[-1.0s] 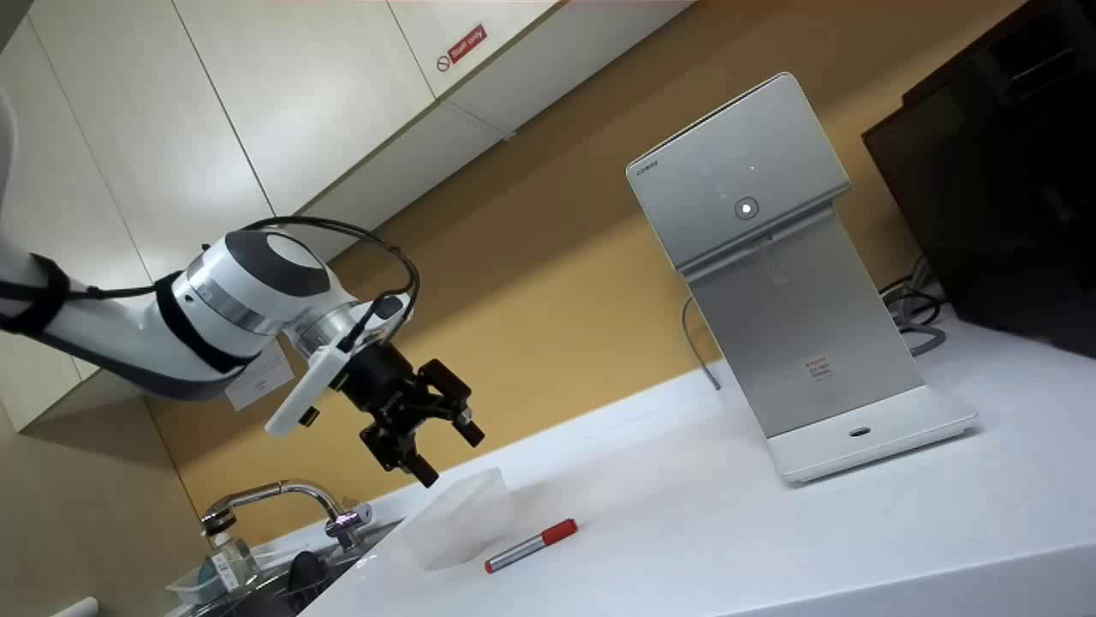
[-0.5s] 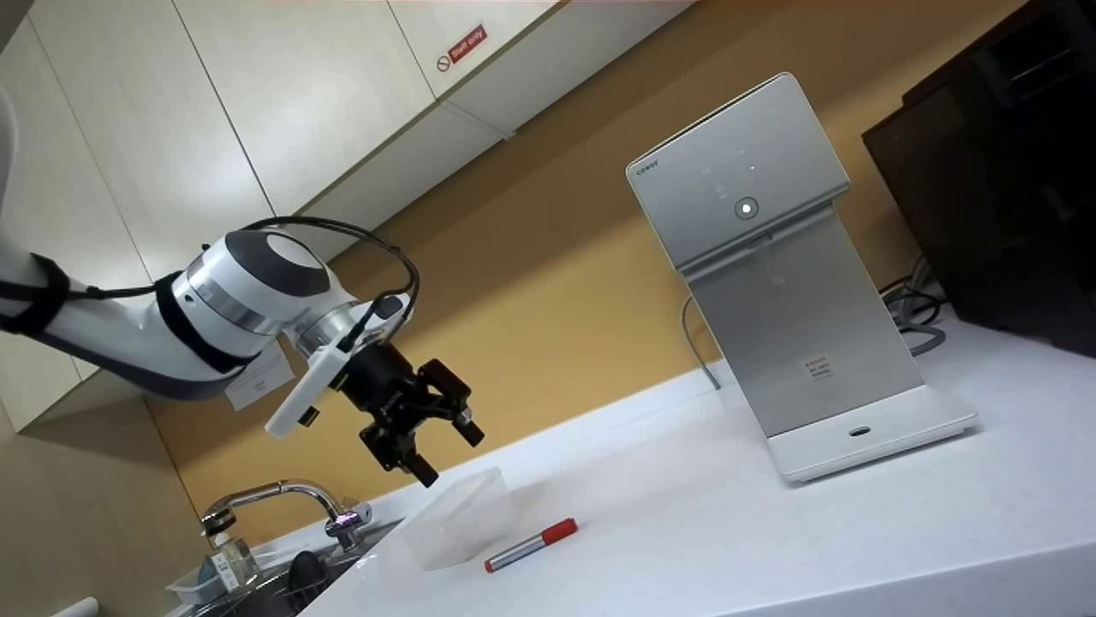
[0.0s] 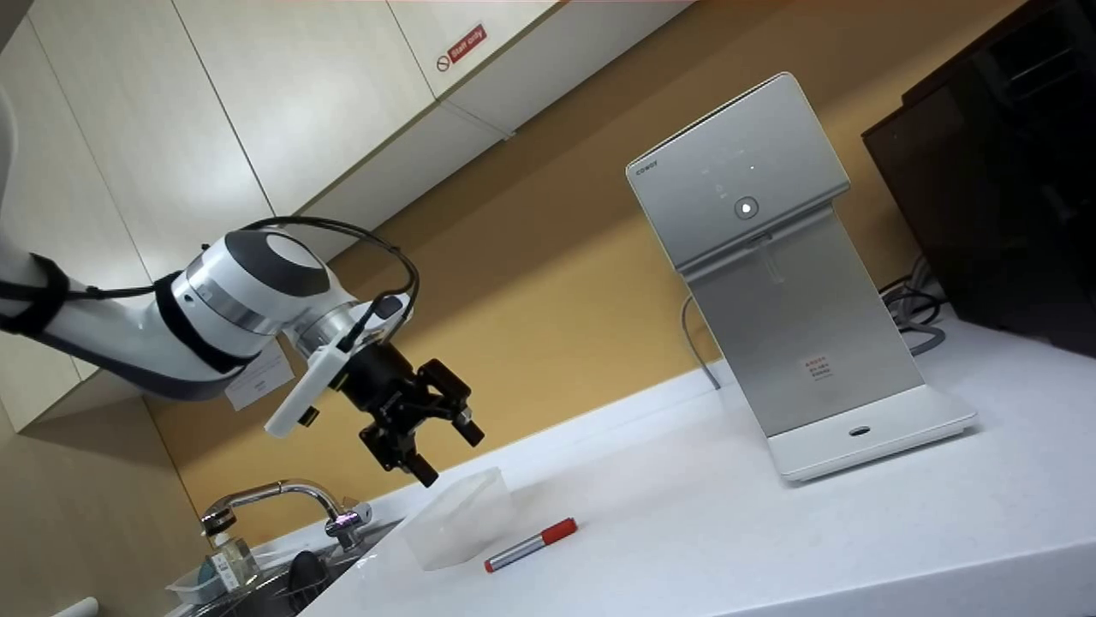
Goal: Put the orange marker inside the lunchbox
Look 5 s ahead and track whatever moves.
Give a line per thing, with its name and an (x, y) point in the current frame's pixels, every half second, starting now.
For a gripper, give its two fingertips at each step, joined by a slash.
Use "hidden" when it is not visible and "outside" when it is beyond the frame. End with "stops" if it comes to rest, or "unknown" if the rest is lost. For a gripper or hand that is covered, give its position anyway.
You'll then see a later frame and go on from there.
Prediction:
orange-capped marker: (531, 545) (531, 545) (531, 545) (531, 545) (531, 545) (531, 545) (531, 545) (531, 544) (518, 519) (495, 474) (457, 447)
gripper: (479, 442)/(435, 481) (481, 436)/(446, 469) (497, 454)/(467, 459) (501, 470)/(471, 469) (490, 505)/(466, 498) (521, 526)/(506, 507) (531, 539)/(521, 519) (536, 545)/(532, 535) (536, 540)/(533, 536) (505, 476)/(501, 475) (459, 442)/(453, 443)

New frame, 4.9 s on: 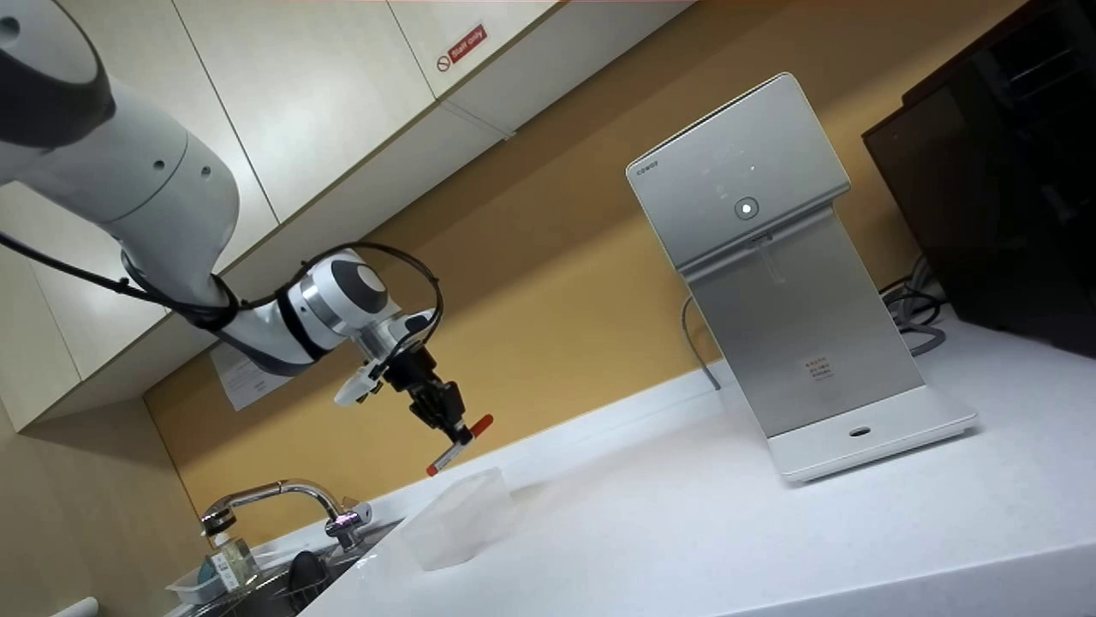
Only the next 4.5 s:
orange-capped marker: (459, 446) (451, 449) (451, 468) (456, 482) (456, 493) (460, 504) (470, 516) (471, 524) stops
gripper: (469, 442)/(463, 444) (458, 445)/(451, 447) (459, 466)/(452, 469) (466, 480)/(458, 482) (463, 492)/(455, 495) (468, 501)/(459, 504) (478, 514)/(469, 518) (480, 522)/(471, 526) (483, 515)/(461, 523) (475, 474)/(437, 490)

